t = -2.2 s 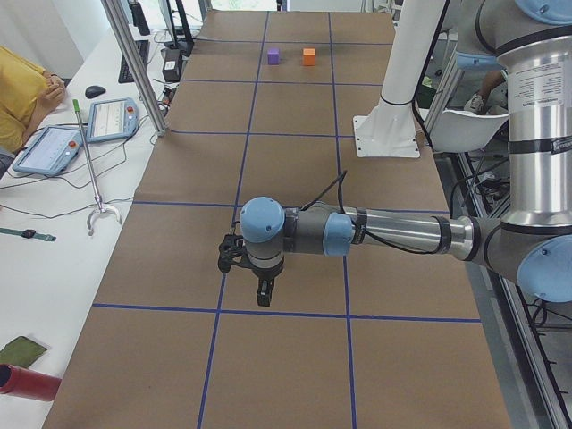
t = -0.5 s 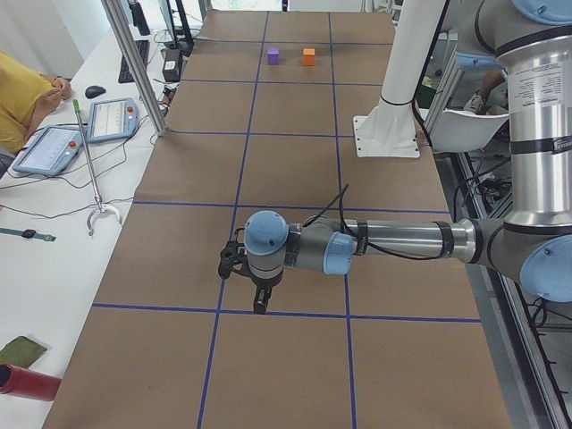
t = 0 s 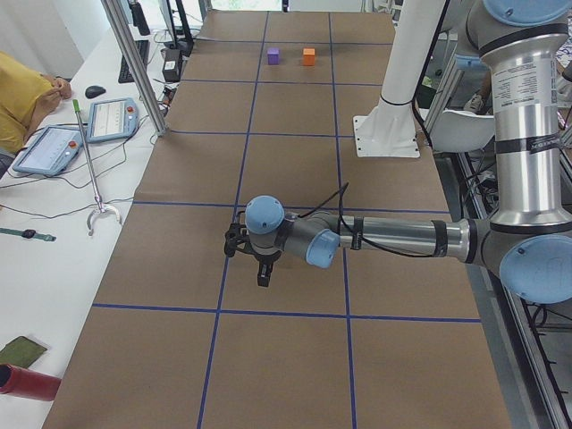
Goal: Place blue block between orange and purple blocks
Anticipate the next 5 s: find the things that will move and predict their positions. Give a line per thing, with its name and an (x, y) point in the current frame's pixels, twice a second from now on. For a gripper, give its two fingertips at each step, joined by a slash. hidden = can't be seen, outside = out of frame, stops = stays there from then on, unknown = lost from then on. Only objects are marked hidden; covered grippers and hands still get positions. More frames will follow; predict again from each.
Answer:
blue block: hidden hidden (270, 245) (269, 236) (269, 226) (268, 213) (275, 160) (281, 108) (285, 97) (290, 92) (293, 97)
robot's left gripper: (266, 281)/(272, 252) (271, 258)/(277, 233) (272, 251)/(278, 229) (268, 254)/(274, 233) (272, 258)/(277, 237) (273, 223)/(275, 209) (284, 152)/(284, 139) (285, 114)/(285, 104) (291, 102)/(291, 93) (293, 102)/(293, 93) (296, 105)/(296, 95)

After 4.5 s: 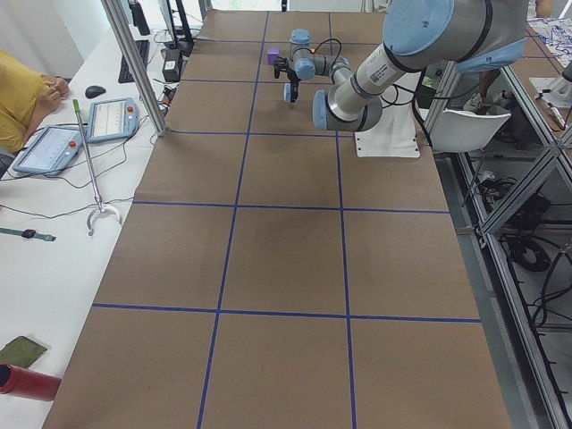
blue block: (290, 92) (293, 98) (293, 98) (293, 98) hidden hidden hidden hidden hidden (286, 59) (289, 52)
robot's left gripper: (293, 103)/(293, 93) (296, 105)/(297, 95) (293, 97)/(294, 85) (285, 104)/(286, 90) (272, 141)/(276, 125) (269, 150)/(273, 133) stops
robot's right gripper: (285, 12)/(284, 7) (285, 12)/(283, 7) (284, 12)/(282, 7) (282, 21)/(281, 17) (282, 60)/(284, 55) (288, 94)/(288, 86) (292, 101)/(292, 93) (295, 105)/(295, 96) (296, 106)/(296, 99) (287, 71)/(288, 66) (293, 52)/(293, 46)

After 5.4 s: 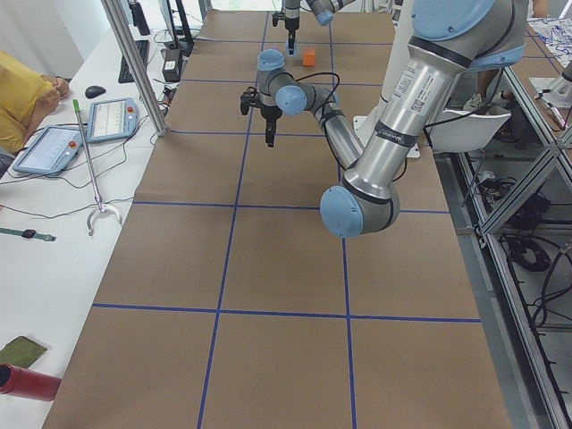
robot's left gripper: (271, 147)/(274, 130) (271, 147)/(274, 130) (271, 147)/(274, 130) (271, 147)/(274, 130) (271, 147)/(274, 130) (272, 146)/(274, 128) (272, 146)/(274, 128) (263, 190)/(271, 171) (241, 258)/(255, 232) (239, 279)/(252, 250) (247, 293)/(258, 263)
robot's right gripper: (293, 54)/(294, 48) (293, 57)/(294, 52) (293, 61)/(294, 55) (292, 63)/(293, 57) (292, 63)/(292, 55) (296, 53)/(296, 45) (297, 28)/(299, 23) (299, 12)/(300, 7) (292, 5)/outside (288, 5)/outside (288, 7)/outside

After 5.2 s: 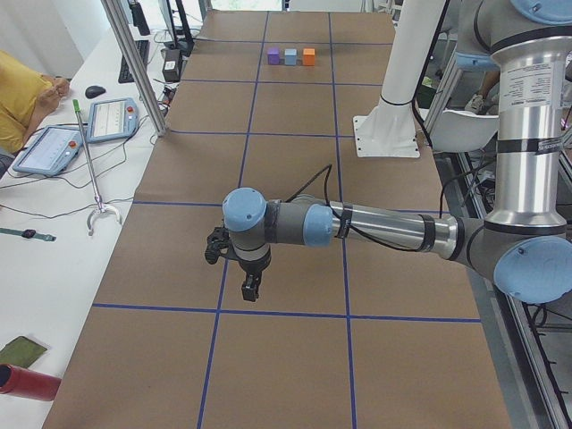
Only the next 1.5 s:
robot's left gripper: (255, 295)/(264, 265) (272, 289)/(277, 258) stops

